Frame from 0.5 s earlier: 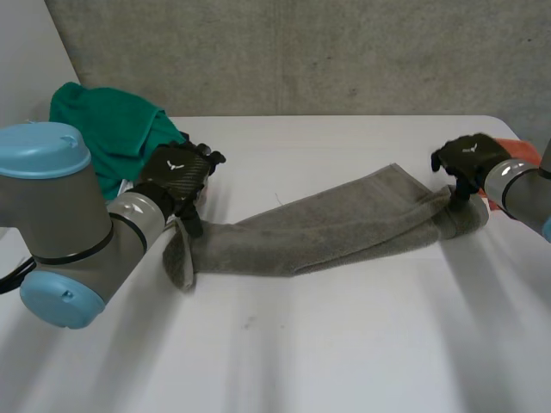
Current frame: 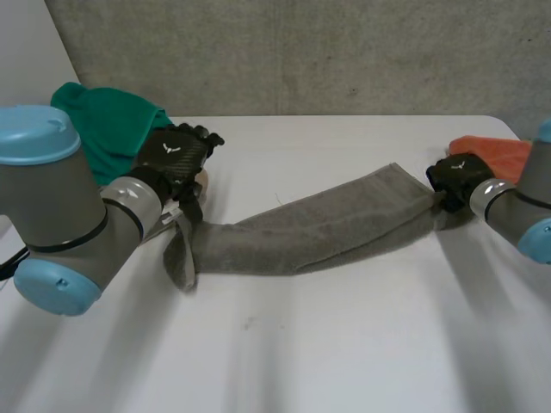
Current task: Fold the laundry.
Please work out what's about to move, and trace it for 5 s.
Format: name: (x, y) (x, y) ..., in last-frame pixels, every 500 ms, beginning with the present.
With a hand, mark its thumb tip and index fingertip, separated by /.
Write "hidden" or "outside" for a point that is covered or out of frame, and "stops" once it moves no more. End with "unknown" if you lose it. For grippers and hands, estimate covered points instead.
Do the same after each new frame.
grey towel: (329, 230) (347, 207) (365, 184) (379, 155) (378, 147) (340, 202) (305, 245) (289, 256) (290, 239) (292, 172) (310, 190)
left robot hand: (196, 220)/(222, 143) (217, 176)/(242, 92) (239, 131)/(262, 41) (285, 205)/(307, 135) (284, 209)/(297, 172) (230, 221)/(238, 198) (204, 250)/(219, 221) (204, 247)/(228, 210) (210, 227)/(232, 197) (180, 110)/(190, 97) (177, 186)/(185, 174)
right robot hand: (447, 207)/(437, 190) (452, 147)/(439, 126) (457, 86)/(442, 62) outside (469, 33)/(461, 17) (440, 163)/(430, 146) (428, 252)/(418, 235) (439, 257)/(428, 239) (443, 232)/(433, 214) (455, 143)/(448, 125) (450, 211)/(440, 197)

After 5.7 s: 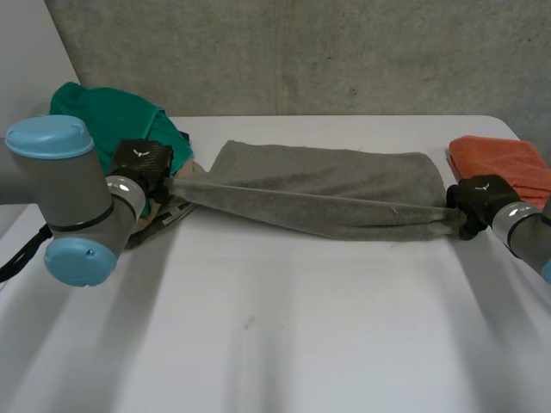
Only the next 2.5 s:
grey towel: (325, 189) (321, 216) (321, 235) (326, 227) (303, 76) (320, 174)
left robot hand: (163, 198)/(170, 182) (149, 238)/(159, 221) (145, 259)/(157, 242) (150, 223)/(161, 209) outside (153, 256)/(167, 237)
right robot hand: (462, 234)/(451, 210) (478, 263)/(465, 247) (476, 286)/(461, 269) (471, 232)/(459, 217) outside (518, 262)/(507, 250)

